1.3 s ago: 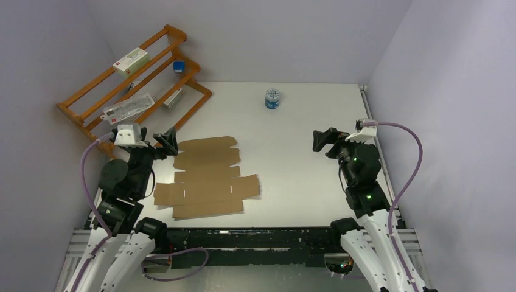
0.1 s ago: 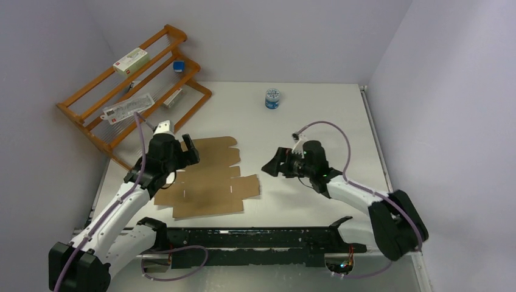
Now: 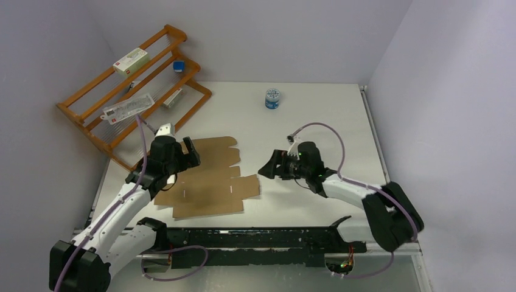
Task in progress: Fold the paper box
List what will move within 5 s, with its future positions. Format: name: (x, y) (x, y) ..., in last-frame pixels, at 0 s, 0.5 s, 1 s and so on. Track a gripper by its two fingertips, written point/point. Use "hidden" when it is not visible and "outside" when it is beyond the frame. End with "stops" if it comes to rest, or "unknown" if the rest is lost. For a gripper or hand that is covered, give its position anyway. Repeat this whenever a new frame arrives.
flat brown cardboard box blank: (207, 180) (219, 171) (231, 163) (242, 154) (244, 157) (244, 157) (244, 157) (244, 157) (244, 157) (249, 165) (251, 164)
robot's left gripper: (177, 162)/(198, 155) (185, 169)/(205, 162) (191, 163)/(209, 158) (198, 162)/(216, 157) (202, 165)/(218, 159) (201, 172)/(216, 165) (214, 173)/(229, 167) (213, 174)/(228, 168) (207, 175)/(223, 169) (201, 184)/(217, 175) (207, 183)/(221, 174)
robot's right gripper: (259, 171)/(273, 171) (250, 179)/(257, 180) (262, 172)/(262, 172) (284, 162)/(284, 162) (287, 163)/(290, 165) (278, 147)/(287, 149) (255, 132)/(267, 131) (268, 121)/(280, 123) (270, 124)/(274, 125) (281, 135)/(282, 135) (300, 146)/(300, 146)

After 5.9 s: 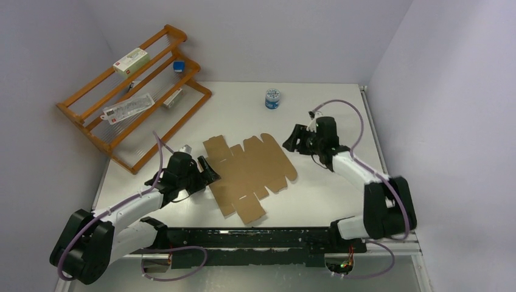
flat brown cardboard box blank: (247, 173) (246, 173) (245, 172) (246, 171) (248, 170) (248, 170) (248, 170) (254, 169) (256, 173) (257, 177) (256, 177)
robot's left gripper: (205, 185)/(219, 177) (209, 185)/(216, 181) (209, 173)/(213, 171) (221, 141)/(227, 139) (210, 143)/(225, 140) (190, 184)/(207, 177) (194, 189)/(210, 181) (194, 184)/(209, 176) (194, 175)/(209, 167) (206, 170)/(217, 163) (209, 165)/(217, 161)
robot's right gripper: (284, 145)/(295, 147) (273, 150)/(283, 152) (276, 164)/(285, 165) (278, 183)/(289, 183) (274, 154)/(288, 153) (258, 135)/(271, 135) (252, 133)/(258, 133) (274, 135)/(274, 135) (293, 154)/(294, 155) (298, 161)/(299, 162) (298, 160)/(307, 166)

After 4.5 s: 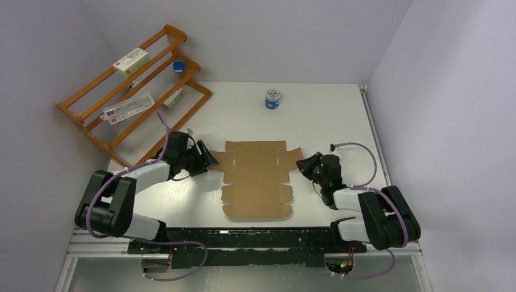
robot's left gripper: (207, 169)/(217, 162) (209, 165)/(217, 161) (204, 160)/(214, 154) (210, 135)/(222, 130) (221, 145)/(230, 140) (228, 147)/(233, 144) (234, 147)/(234, 147) (237, 141)/(238, 141) (239, 140)/(241, 141) (226, 138)/(237, 138) (216, 162)/(230, 161)
robot's right gripper: (298, 161)/(299, 162) (298, 160)/(308, 165) (290, 136)/(303, 139) (279, 138)/(291, 141) (280, 140)/(288, 143) (280, 143)/(283, 145) (283, 142)/(283, 142) (281, 137)/(281, 137) (281, 137)/(281, 137) (281, 135)/(291, 134) (292, 147)/(303, 149)

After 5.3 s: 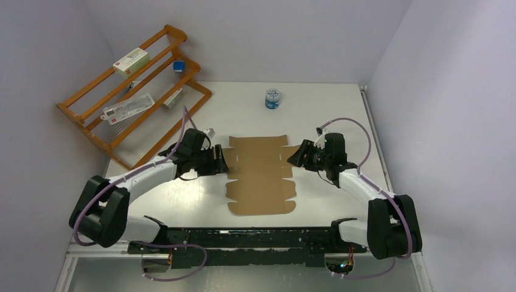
robot's left gripper: (216, 173)/(229, 171) (221, 177)/(232, 175) (224, 178)/(232, 176) (228, 176)/(233, 175) (233, 173)/(234, 172) (223, 175)/(233, 174) (224, 173)/(233, 172) (228, 173)/(234, 172) (229, 174)/(231, 174) (233, 173)/(235, 172) (237, 171)/(240, 170)
robot's right gripper: (288, 160)/(298, 162) (288, 166)/(296, 170) (286, 167)/(293, 171) (285, 168)/(291, 171) (290, 164)/(292, 164) (292, 167)/(292, 167) (290, 168)/(296, 169) (288, 169)/(291, 170) (289, 168)/(290, 168) (285, 166)/(285, 166) (284, 166)/(284, 166)

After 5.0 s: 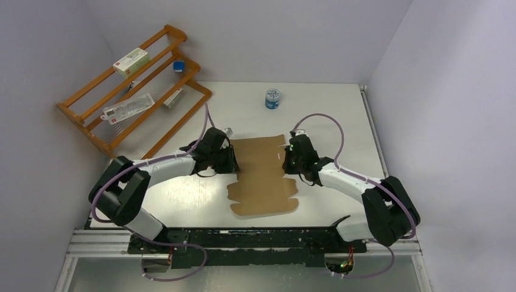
flat brown cardboard box blank: (261, 173) (259, 173) (259, 174) (258, 174) (254, 175) (248, 176) (245, 177) (244, 176) (244, 167) stops
robot's left gripper: (236, 171)/(240, 171) (215, 159)/(227, 157) (204, 154)/(214, 151) (212, 155)/(214, 154) (211, 152)/(211, 152) (209, 145)/(209, 145) (210, 144)/(210, 144) (210, 145)/(211, 145) (204, 140)/(210, 140) (215, 125)/(222, 123) (220, 125)/(225, 123)
robot's right gripper: (283, 166)/(284, 166) (282, 156)/(290, 156) (277, 150)/(288, 149) (272, 151)/(282, 149) (260, 132)/(274, 127) (254, 138)/(263, 130) (251, 145)/(254, 140) (253, 146)/(253, 145) (253, 135)/(253, 135) (253, 139)/(253, 139) (252, 140)/(252, 139)

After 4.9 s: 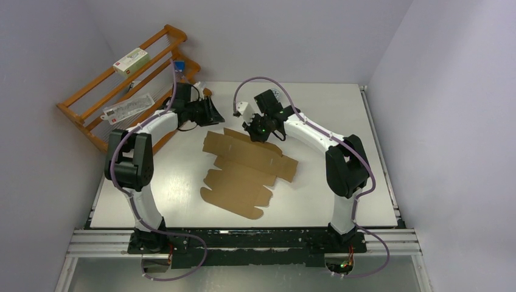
flat brown cardboard box blank: (244, 171) (247, 172) (246, 172) (246, 172) (252, 167) (253, 168) (253, 169) (254, 169) (254, 169) (256, 172) (258, 175)
robot's left gripper: (219, 122)/(224, 120) (224, 133)/(228, 131) (229, 133)/(233, 132) (226, 138)/(230, 137) (208, 129)/(214, 128) (202, 136)/(210, 137) (202, 135)/(212, 136) (205, 141)/(214, 143) (216, 146)/(217, 146) (224, 147)/(225, 147) (228, 158)/(228, 158)
robot's right gripper: (252, 140)/(252, 140) (253, 141)/(253, 140) (254, 138)/(254, 138) (254, 139)/(255, 138) (253, 136)/(253, 136) (250, 137)/(250, 137) (250, 139)/(250, 138) (251, 140)/(251, 140) (253, 141)/(253, 140) (255, 139)/(255, 139) (258, 149)/(258, 149)

